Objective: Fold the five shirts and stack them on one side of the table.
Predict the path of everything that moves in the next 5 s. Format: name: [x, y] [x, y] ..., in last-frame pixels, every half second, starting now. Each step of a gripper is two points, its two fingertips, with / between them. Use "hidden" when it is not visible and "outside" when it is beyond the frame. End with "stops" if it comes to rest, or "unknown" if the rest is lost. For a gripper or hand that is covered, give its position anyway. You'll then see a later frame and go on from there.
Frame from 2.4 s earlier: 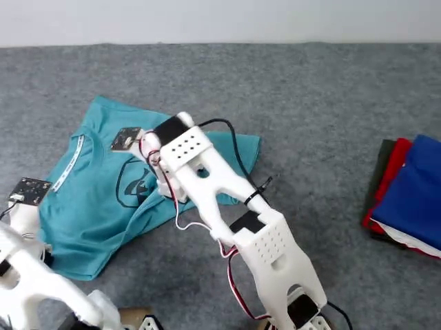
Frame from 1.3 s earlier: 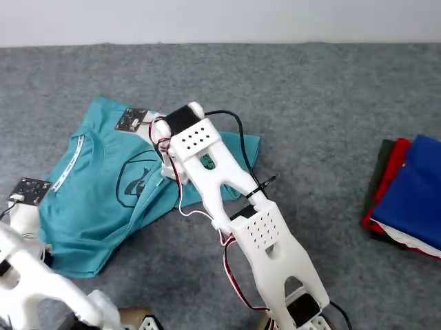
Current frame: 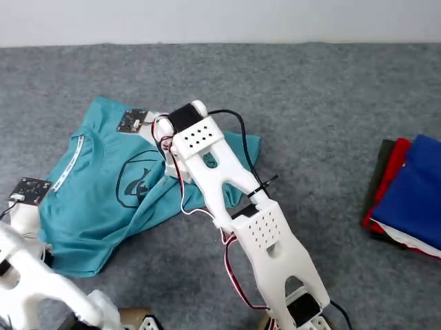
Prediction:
teal t-shirt: [134, 182] [134, 180] [141, 172] [156, 152] [183, 158] [178, 143] [189, 186] [172, 197] [187, 182] [193, 164] [194, 175]
left gripper: [54, 260]/[50, 263] [54, 259]/[50, 262] [50, 241]/[46, 244] [39, 198]/[34, 200] [28, 150]/[22, 151] [7, 105]/[1, 107] outside [26, 116]/[19, 117] [78, 88]/[73, 88] [94, 77]/[89, 77] [98, 106]/[94, 106]
right gripper: [178, 179]/[182, 175] [178, 170]/[182, 167] [194, 152]/[199, 149] [236, 121]/[241, 117] [284, 107]/[289, 102] [362, 93]/[369, 91] [393, 141]/[398, 120] [324, 139]/[330, 133] [300, 108]/[306, 104] [286, 87]/[291, 84] [276, 102]/[281, 99]

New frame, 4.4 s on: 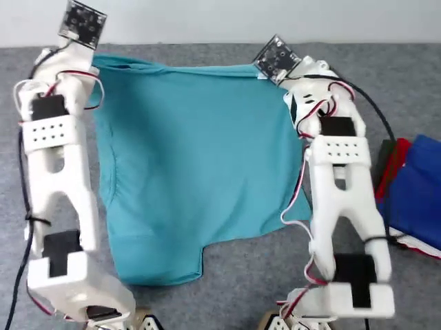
teal t-shirt: [193, 162] [194, 173] [196, 186] [200, 198] [201, 205] stops
left gripper: [93, 72]/[88, 72] [97, 100]/[93, 100] [114, 129]/[110, 129] [124, 186]/[120, 186] [125, 233]/[121, 233] [127, 259]/[123, 259] [134, 267]/[115, 262] [118, 230]/[91, 227] [120, 216]/[97, 214] [125, 208]/[107, 207] [130, 206]/[120, 206]
right gripper: [288, 84]/[293, 81] [278, 99]/[283, 96] [279, 124]/[284, 122] [294, 153]/[299, 150] [307, 179]/[312, 176] [313, 196]/[318, 193] [317, 208]/[331, 195] [318, 173]/[340, 161] [287, 164]/[306, 155] [279, 164]/[296, 155] [283, 161]/[295, 155]

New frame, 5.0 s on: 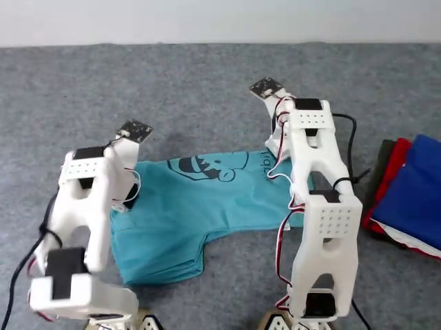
teal t-shirt: [201, 207] [203, 205] [203, 205] [203, 205] [203, 205] [203, 205] [203, 205] [207, 201] [210, 199] stops
left gripper: [130, 206]/[120, 206] [118, 212]/[110, 213] [114, 197]/[106, 197] [72, 202]/[64, 203] [35, 211]/[29, 212] [28, 215]/[22, 217] [19, 220]/[14, 221] stops
right gripper: [283, 161]/[295, 155] [294, 146]/[305, 142] [279, 142]/[290, 137] [242, 167]/[253, 160] [179, 242]/[190, 232] [160, 287]/[170, 268] [158, 280]/[163, 274] [152, 254]/[155, 248] [151, 228]/[155, 222] [153, 219]/[161, 209] [150, 223]/[160, 208]

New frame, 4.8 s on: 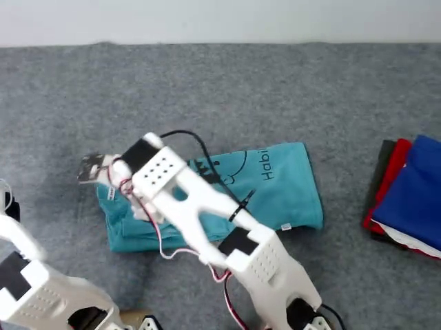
left gripper: [19, 220]/[13, 221] [21, 219]/[16, 220] [24, 218]/[18, 220] [25, 218]/[19, 219] [25, 218]/[19, 219] [25, 218]/[19, 219] [25, 218]/[19, 219] [22, 218]/[16, 219] [18, 218]/[12, 219] [16, 216]/[11, 218] [12, 212]/[6, 213]
right gripper: [152, 221]/[162, 206] [148, 225]/[158, 211] [145, 229]/[153, 216] [139, 241]/[147, 229] [146, 223]/[154, 212] [169, 212]/[177, 202] [192, 206]/[201, 196] [220, 186]/[233, 178] [280, 173]/[301, 168] [289, 178]/[315, 175] [282, 189]/[310, 181]

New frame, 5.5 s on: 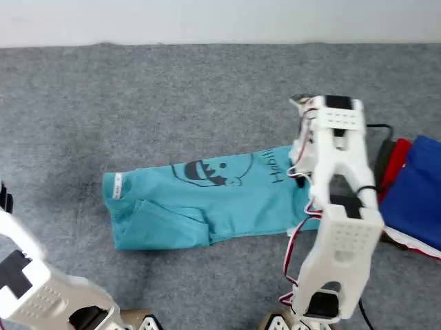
teal t-shirt: [215, 198] [240, 197] [221, 199] [201, 200] [192, 201] [191, 201] [191, 201] [191, 201] [190, 203] [188, 204] [187, 206]
left gripper: [12, 212]/[6, 213] [11, 211]/[6, 213] [12, 204]/[6, 205] [18, 205]/[12, 206] [23, 211]/[18, 212] [23, 211]/[18, 212] [23, 211]/[18, 212] [13, 217]/[8, 218] [6, 221]/[1, 222] stops
right gripper: [301, 184]/[307, 183] [317, 175]/[322, 174] [268, 165]/[273, 162] [204, 180]/[209, 176] [164, 199]/[169, 194] [154, 197]/[160, 190] [181, 186]/[195, 174] [182, 204]/[196, 192] [171, 219]/[183, 207] [178, 216]/[189, 205] [169, 213]/[179, 203]

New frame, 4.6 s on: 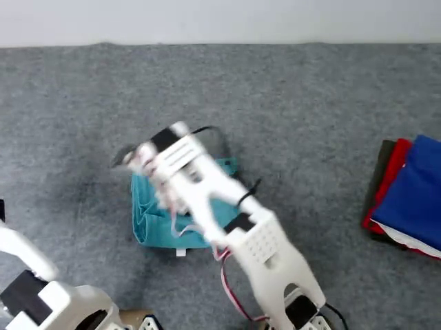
teal t-shirt: [187, 205] [187, 207] [187, 208] [187, 208] [187, 208] [187, 208] [187, 208] [187, 208] [187, 208] [206, 204] [246, 193]
right gripper: [179, 216]/[190, 205] [167, 213]/[176, 203] [151, 241]/[158, 232] [153, 223]/[161, 214] [150, 212]/[158, 203] [153, 202]/[164, 192] [186, 197]/[210, 185] [207, 201]/[246, 190] [210, 207]/[237, 201] [232, 198]/[240, 195] [276, 180]/[284, 176]

